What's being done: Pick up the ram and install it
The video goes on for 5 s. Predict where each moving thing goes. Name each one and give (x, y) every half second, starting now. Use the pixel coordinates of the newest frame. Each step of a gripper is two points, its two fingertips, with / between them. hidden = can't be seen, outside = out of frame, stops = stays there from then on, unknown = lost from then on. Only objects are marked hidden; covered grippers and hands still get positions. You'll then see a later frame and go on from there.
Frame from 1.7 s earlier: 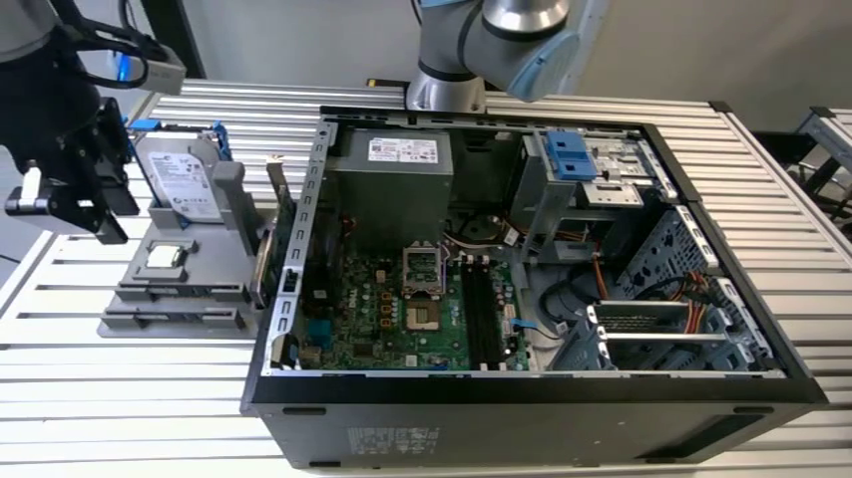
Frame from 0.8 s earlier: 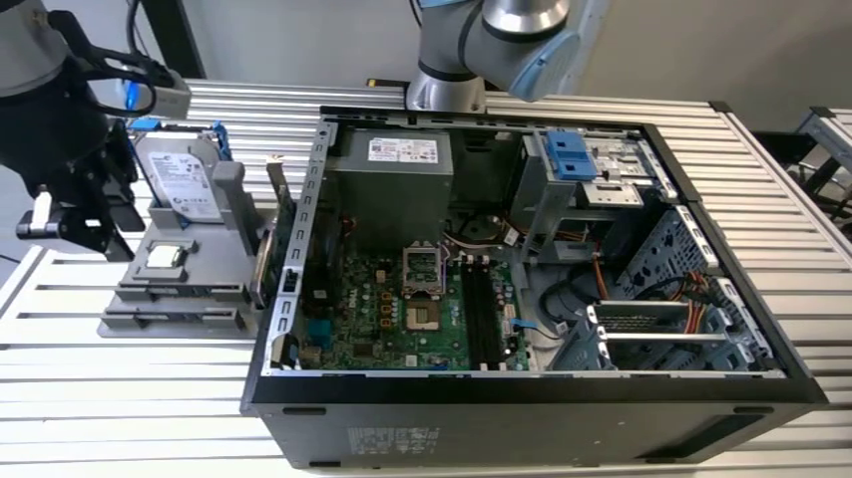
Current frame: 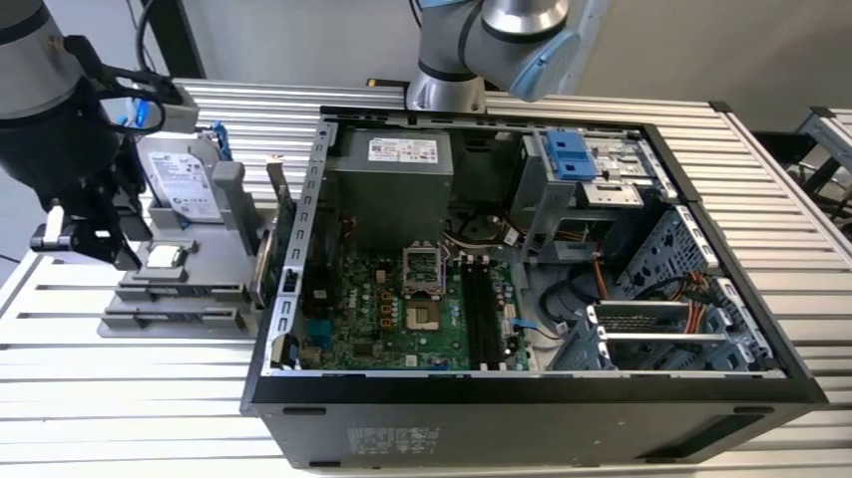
gripper: (142, 211)/(113, 282) (146, 216)/(118, 287) (150, 222)/(123, 292) (154, 227)/(127, 297) (159, 233)/(132, 303) (162, 240)/(137, 309) (165, 246)/(140, 315) (168, 252)/(144, 320) (170, 258)/(146, 327) (172, 264)/(147, 334) (174, 268)/(148, 338)

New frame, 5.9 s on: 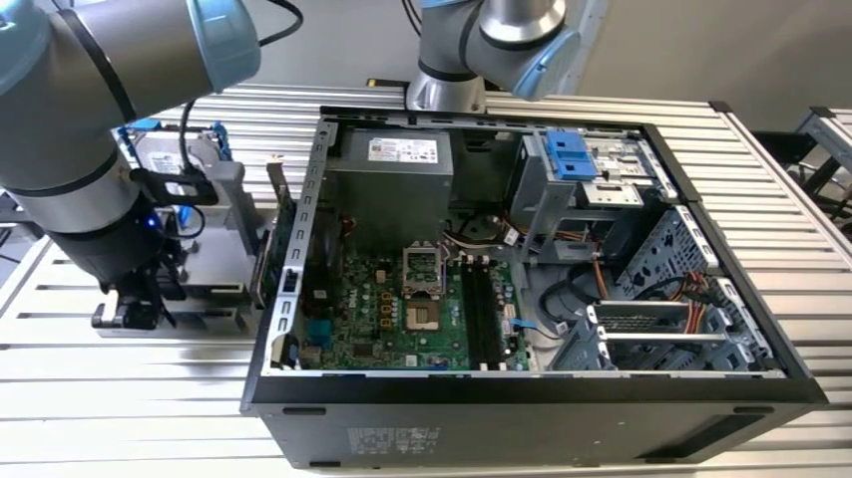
RAM stick: (172, 319) (172, 319) (172, 319) (172, 319) (172, 319) (172, 319) (172, 319) (172, 319) (168, 312) (160, 300) (153, 289)
gripper: (177, 274)/(152, 343) (179, 277)/(153, 345) (179, 277)/(154, 346) (179, 277)/(154, 346) (171, 315)/(171, 315) (171, 315)/(171, 315) (171, 315)/(171, 315) (171, 315)/(171, 315) (166, 309)/(166, 309) (158, 298)/(158, 298) (150, 285)/(150, 285)

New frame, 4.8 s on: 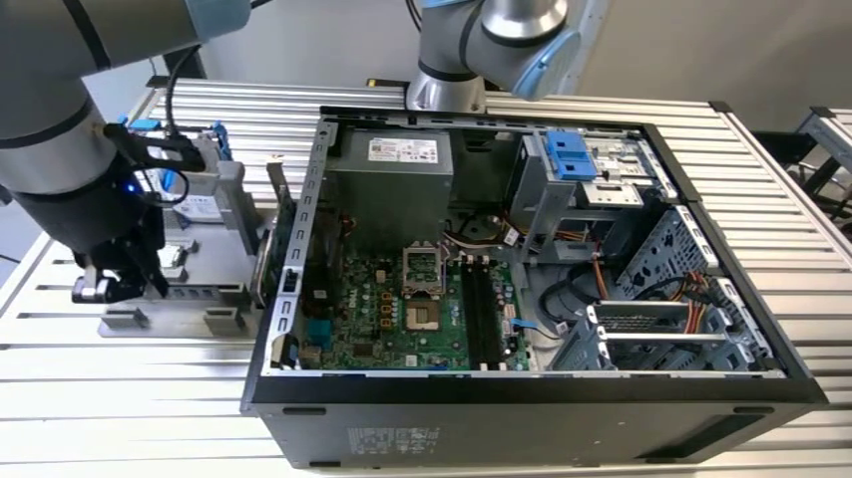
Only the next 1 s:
RAM stick: (156, 292) (150, 284) (145, 278)
gripper: (153, 291)/(153, 291) (147, 280)/(147, 280) (142, 273)/(142, 273)

